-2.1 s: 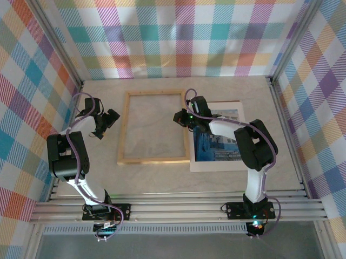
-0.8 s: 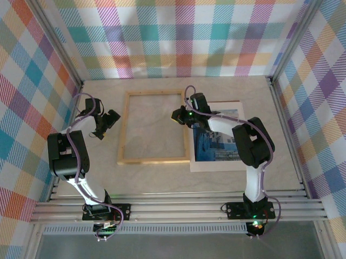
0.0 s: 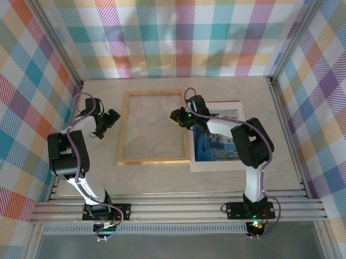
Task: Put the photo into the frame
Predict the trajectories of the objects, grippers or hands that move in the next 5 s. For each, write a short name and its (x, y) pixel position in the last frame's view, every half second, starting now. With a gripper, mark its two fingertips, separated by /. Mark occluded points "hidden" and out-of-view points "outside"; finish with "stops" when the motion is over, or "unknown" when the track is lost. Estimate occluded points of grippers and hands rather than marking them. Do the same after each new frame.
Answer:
clear plastic sheet: (152, 122) (152, 123) (152, 123) (152, 122) (152, 122) (152, 122) (152, 121) (152, 120) (150, 114) (142, 103) (125, 99)
robot's left gripper: (105, 132)/(117, 119) (106, 132)/(117, 119) (105, 133)/(116, 119) (103, 133)/(115, 119) (103, 133)/(114, 119) (103, 133)/(114, 119) (103, 133)/(114, 119) (103, 132)/(114, 119) (103, 132)/(114, 119) (97, 133)/(107, 118) (93, 141)/(100, 125)
robot's right gripper: (169, 117)/(172, 119) (168, 119)/(171, 121) (168, 118)/(174, 122) (171, 120)/(177, 123) (173, 119)/(173, 120) (171, 117)/(171, 117) (171, 118)/(171, 118) (171, 116)/(171, 116) (168, 105)/(169, 105) (155, 90)/(155, 90) (137, 86)/(137, 86)

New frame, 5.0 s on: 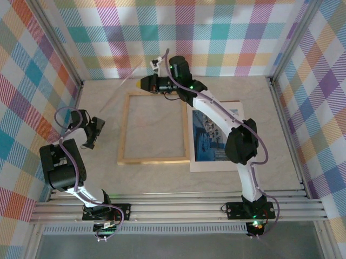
clear plastic sheet: (125, 99) (136, 115) (145, 122) (149, 124) (151, 123) stops
robot's left gripper: (93, 141)/(101, 125) (91, 142)/(97, 125) (95, 142)/(102, 126) (102, 137)/(111, 122) (102, 136)/(110, 121) (102, 137)/(111, 122) stops
robot's right gripper: (137, 85)/(137, 85) (153, 119)/(154, 119) (163, 121)/(163, 121) (168, 122)/(169, 122) (170, 120)/(170, 121) (171, 121)/(171, 122) (172, 122)/(172, 122) (172, 121)/(172, 122) (172, 119)/(172, 119) stops

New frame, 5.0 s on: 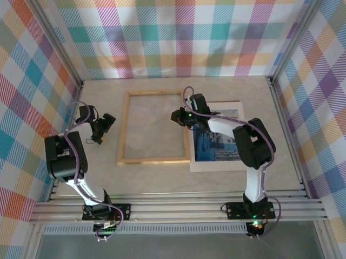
robot's left gripper: (104, 136)/(113, 122) (104, 136)/(113, 122) (104, 136)/(114, 122) (104, 136)/(114, 122) (105, 136)/(115, 122) (106, 136)/(116, 122) (114, 128)/(125, 115) (167, 126)/(182, 118) (197, 136)/(213, 132) stops
robot's right gripper: (170, 118)/(171, 119) (172, 122)/(178, 126) (174, 124)/(182, 128) (179, 122)/(190, 124) (180, 123)/(189, 125) (175, 124)/(184, 126) (179, 121)/(188, 122) (228, 120)/(239, 125) (244, 131)/(255, 139) (245, 144)/(259, 158) (241, 150)/(255, 164)

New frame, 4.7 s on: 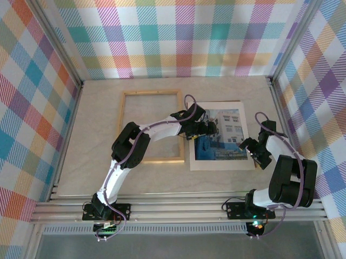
white mat border: (219, 135) (219, 134) (216, 133) (215, 131) (215, 132) (213, 131) (213, 131) (213, 131) (213, 129) (212, 126) (212, 125)
robot's left gripper: (197, 136)/(213, 133) (197, 136)/(213, 132) (197, 136)/(213, 132) (197, 136)/(213, 132) (199, 135)/(215, 132) (195, 133)/(212, 131) (191, 143)/(208, 141) (194, 146)/(211, 143) (194, 148)/(211, 146) stops
robot's right gripper: (243, 150)/(258, 164) (241, 149)/(254, 163) (237, 145)/(249, 158) (238, 142)/(251, 155) (237, 146)/(250, 159) (236, 145)/(249, 157) (237, 147)/(250, 159) (235, 148)/(247, 160) (234, 146)/(246, 158) (231, 139)/(241, 151) (230, 128)/(239, 137)

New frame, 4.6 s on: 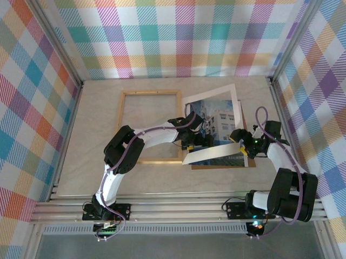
white mat border: (211, 125) (212, 125) (212, 126) (215, 119) (209, 103) (159, 83) (143, 96) (143, 108) (148, 115) (150, 119) (151, 122)
robot's left gripper: (194, 148)/(211, 147) (193, 148)/(210, 147) (191, 148)/(209, 147) (190, 138)/(207, 136) (154, 112)/(170, 105) (107, 122)/(121, 110) (95, 129)/(107, 115) (96, 129)/(108, 115) (98, 130)/(110, 116) stops
robot's right gripper: (230, 137)/(240, 148) (229, 128)/(238, 136) (232, 124)/(237, 129) (238, 116)/(238, 116) (227, 83)/(227, 83) (177, 69)/(177, 69) (153, 81)/(153, 81) (162, 105)/(162, 105) (169, 113)/(169, 113) (172, 117)/(172, 117) (174, 122)/(174, 122)

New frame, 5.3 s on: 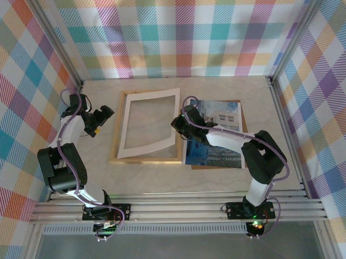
robot's right gripper: (173, 123)/(173, 123) (169, 124)/(170, 125) (168, 120)/(170, 122) (166, 122)/(171, 125) (163, 121)/(171, 126) (161, 127)/(175, 133) (161, 126)/(178, 129) (174, 125)/(183, 126) (168, 130)/(178, 131) (166, 128)/(176, 130) (175, 120)/(193, 120)

